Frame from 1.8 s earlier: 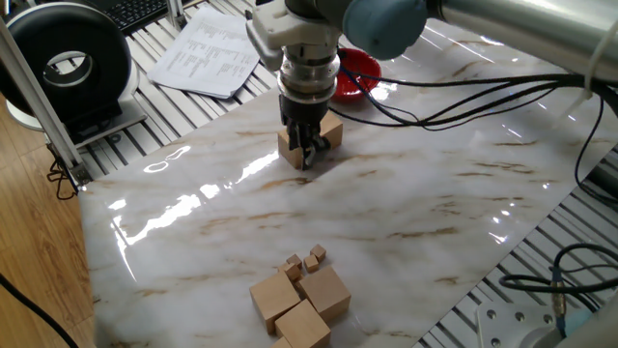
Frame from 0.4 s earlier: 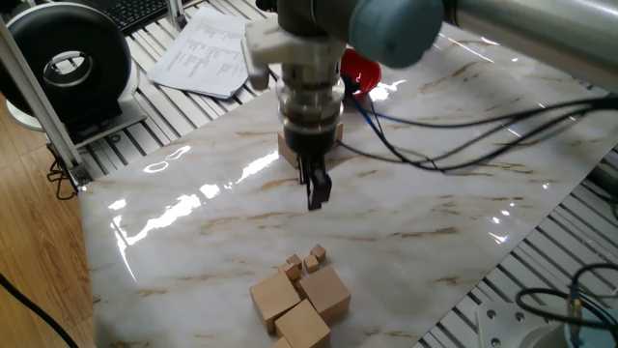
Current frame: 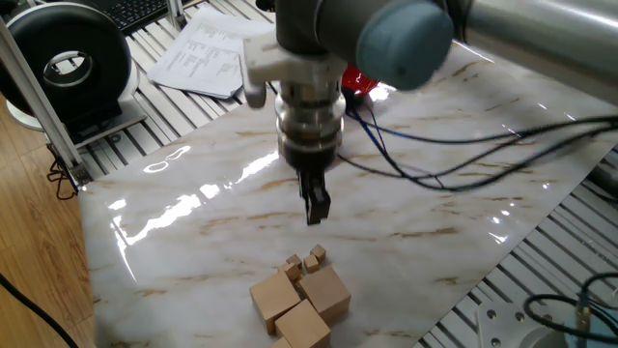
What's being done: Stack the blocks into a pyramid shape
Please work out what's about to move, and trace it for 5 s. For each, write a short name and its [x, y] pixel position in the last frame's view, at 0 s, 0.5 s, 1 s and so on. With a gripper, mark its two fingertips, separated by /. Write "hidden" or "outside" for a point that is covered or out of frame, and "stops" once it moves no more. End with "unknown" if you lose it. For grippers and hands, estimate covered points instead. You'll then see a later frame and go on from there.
gripper: [313, 223]/[306, 197] [315, 255]/[308, 226] [313, 283]/[301, 245] [313, 299]/[290, 256] [315, 306]/[287, 263] [323, 302]/[296, 262] [326, 286]/[299, 249] [337, 282]/[307, 247] [344, 286]/[310, 253] [349, 290]/[315, 254] [348, 300]/[316, 260]

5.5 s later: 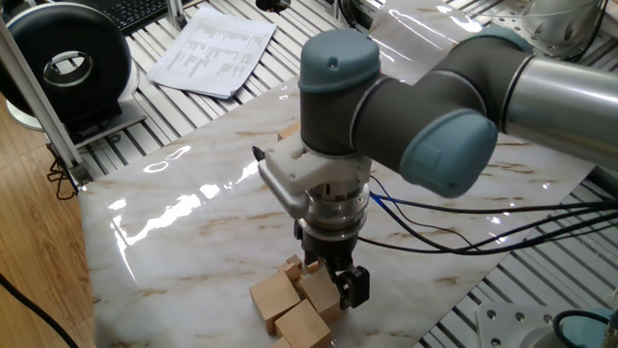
large wooden cube: [324, 295] [324, 295] [324, 295] [325, 296] [327, 296] [330, 282] [325, 255] [310, 226] [309, 214] [306, 209] [301, 205]
gripper: [346, 303]/[314, 264] [346, 310]/[314, 269] [345, 310]/[317, 275] [338, 305]/[323, 284] [337, 304]/[327, 288] [340, 288]/[337, 284] [334, 258]/[334, 258] [318, 232]/[318, 231] [315, 217]/[315, 216] [313, 204]/[313, 204] [305, 204]/[305, 204]

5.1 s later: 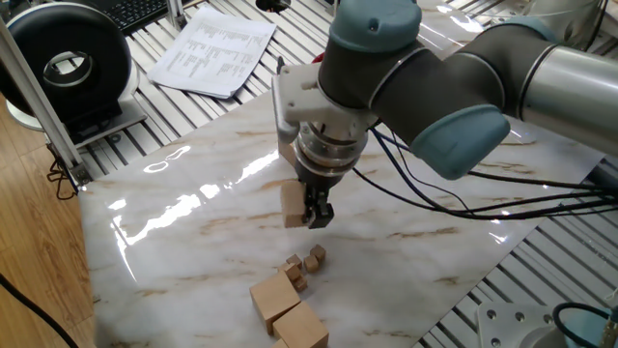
large wooden cube: [300, 204] [294, 197] [289, 186] [284, 171] [286, 161] [290, 158] [288, 156] [283, 154] [278, 152] [273, 150] [272, 148]
gripper: [305, 205]/[305, 205] [299, 197]/[299, 196] [292, 180]/[292, 179] [288, 169]/[288, 169] [291, 159]/[290, 159] [294, 157]/[294, 156] [292, 160]/[291, 160] [286, 154]/[286, 154] [282, 154]/[282, 153] [275, 151]/[275, 150] [274, 148]/[274, 148]

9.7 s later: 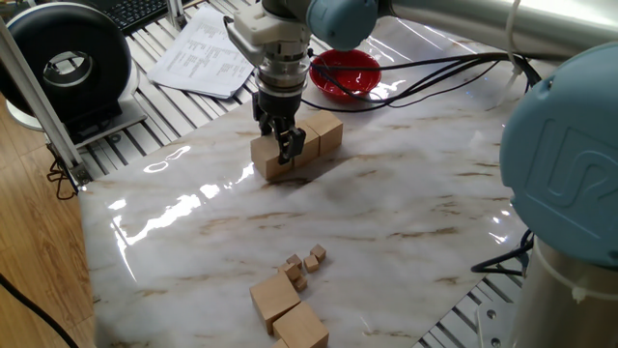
gripper: [275, 159]/[271, 153] [280, 161]/[272, 152] [281, 162]/[269, 148] [285, 164]/[268, 146] [288, 164]/[268, 144] [291, 165]/[266, 141] [295, 162]/[271, 137] [294, 181]/[273, 152] [282, 181]/[282, 180] [286, 170]/[286, 169] [282, 183]/[282, 183]

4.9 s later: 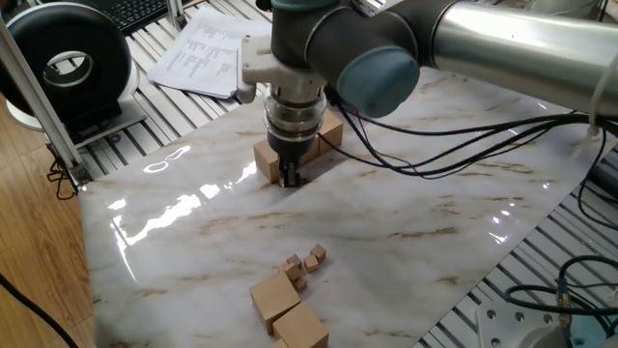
gripper: [285, 185]/[285, 184] [279, 171]/[280, 171] [276, 178]/[277, 177] [269, 194]/[269, 193] [248, 222]/[248, 222] [248, 252]/[249, 252] [273, 261]/[274, 261] [299, 261]/[300, 261] [299, 258]/[300, 258] [298, 245]/[299, 245] [295, 241]/[296, 241]

